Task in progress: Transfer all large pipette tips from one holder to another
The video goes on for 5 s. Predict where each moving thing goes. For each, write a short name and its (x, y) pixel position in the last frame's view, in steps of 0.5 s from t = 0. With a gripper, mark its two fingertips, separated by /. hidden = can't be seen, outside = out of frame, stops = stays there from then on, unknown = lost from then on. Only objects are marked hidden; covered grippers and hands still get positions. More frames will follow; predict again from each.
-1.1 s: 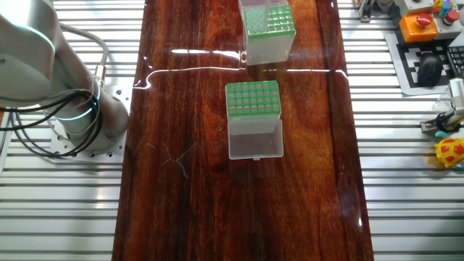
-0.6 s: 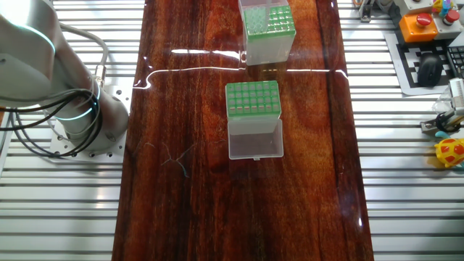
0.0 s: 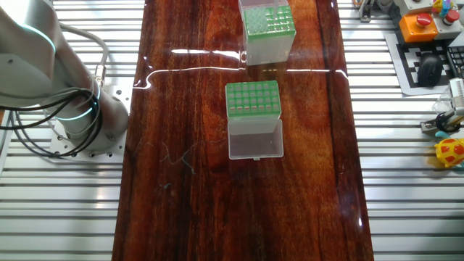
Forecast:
large clear pipette tip: (276, 3) (276, 3) (273, 4) (271, 4) (269, 7) (267, 16) (260, 28) stops
gripper: outside outside outside outside outside (266, 2)/(274, 12) (264, 13)/(267, 16) (265, 16)/(265, 16) (292, 40)/(292, 40) (291, 37)/(297, 44) (301, 53)/(306, 59)

